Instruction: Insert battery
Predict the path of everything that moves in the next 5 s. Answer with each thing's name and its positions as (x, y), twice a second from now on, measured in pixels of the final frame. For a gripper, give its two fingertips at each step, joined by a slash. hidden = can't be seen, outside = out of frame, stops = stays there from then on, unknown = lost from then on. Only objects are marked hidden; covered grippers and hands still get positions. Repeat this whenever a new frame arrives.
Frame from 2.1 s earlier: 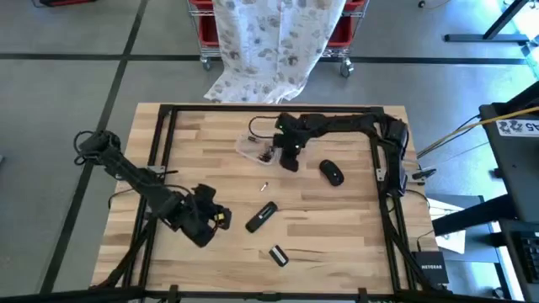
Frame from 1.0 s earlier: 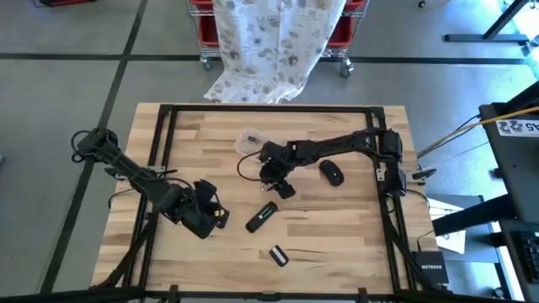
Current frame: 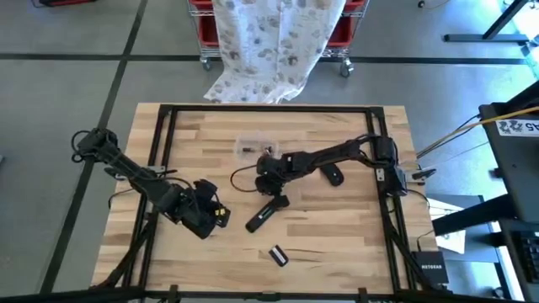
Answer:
small battery: hidden hidden (256, 197) (256, 197) (257, 197) (257, 197) (257, 197) (256, 197) (255, 201) (251, 217) (253, 230)
left gripper: (225, 217)/(219, 205) (229, 211)/(222, 202) (233, 205)/(225, 199) (247, 205)/(242, 198) (258, 199)/(251, 193) (261, 200)/(254, 195) (258, 200)/(253, 196) (256, 200)/(253, 197) (255, 203)/(252, 201) (250, 219)/(248, 216) (254, 232)/(251, 229)
right gripper: (264, 194)/(259, 189) (263, 190)/(259, 182) (263, 185)/(260, 175) (288, 189)/(286, 175) (301, 190)/(297, 177) (307, 191)/(303, 177) (307, 192)/(303, 178) (306, 192)/(302, 179) (304, 193)/(300, 180) (295, 204)/(291, 191) (281, 211)/(277, 200)

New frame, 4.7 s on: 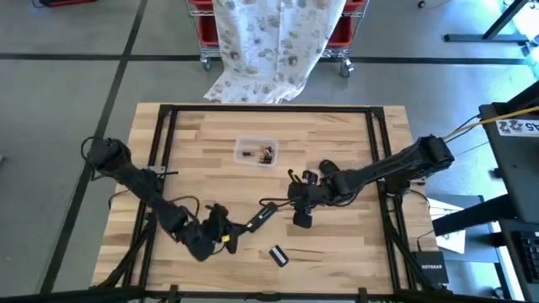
left gripper: (248, 228)/(247, 225) (257, 235)/(253, 232) (251, 234)/(247, 232) (257, 224)/(254, 221) (263, 214)/(261, 210) stops
right gripper: (290, 209)/(286, 196) (275, 212)/(270, 203) (277, 217)/(275, 206) (283, 215)/(282, 204) (286, 211)/(285, 200) (286, 209)/(285, 198) stops

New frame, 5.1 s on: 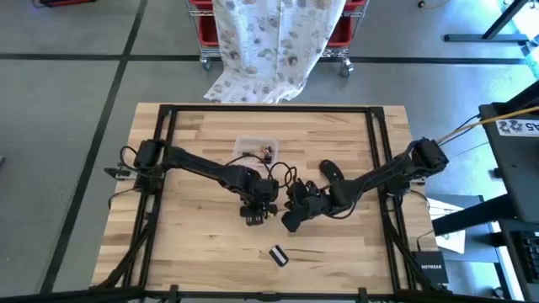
left gripper: (265, 211)/(263, 208) (266, 211)/(264, 208) (265, 210)/(263, 207) (248, 178)/(246, 174) (241, 159)/(239, 155) (242, 146)/(240, 141) (243, 147)/(242, 141) (245, 149)/(244, 143) (255, 150)/(254, 143) (258, 150)/(257, 145) (258, 154)/(256, 149)
right gripper: (285, 205)/(287, 194) (285, 205)/(287, 194) (285, 205)/(287, 194) (280, 193)/(284, 182) (276, 168)/(278, 160) (272, 156)/(274, 150) (271, 157)/(273, 151) (269, 159)/(271, 153) (266, 155)/(268, 148) (269, 155)/(271, 149) (267, 159)/(269, 152)

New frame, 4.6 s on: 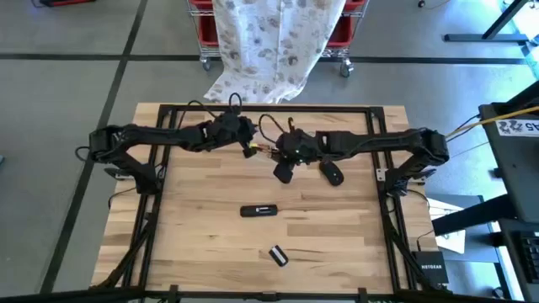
clear plastic battery container: (262, 150) (263, 153) (264, 155) (264, 158) (264, 162) (264, 167) stops
left gripper: (259, 151)/(257, 146) (258, 155)/(256, 150) (257, 160)/(255, 155) (256, 164)/(254, 159) (256, 166)/(254, 161) (255, 170)/(254, 165) stops
right gripper: (269, 156)/(271, 149) (266, 160)/(268, 153) (263, 164)/(265, 157) (261, 167)/(262, 160) (263, 170)/(263, 163) (262, 174)/(262, 168) (261, 178)/(261, 172) stops

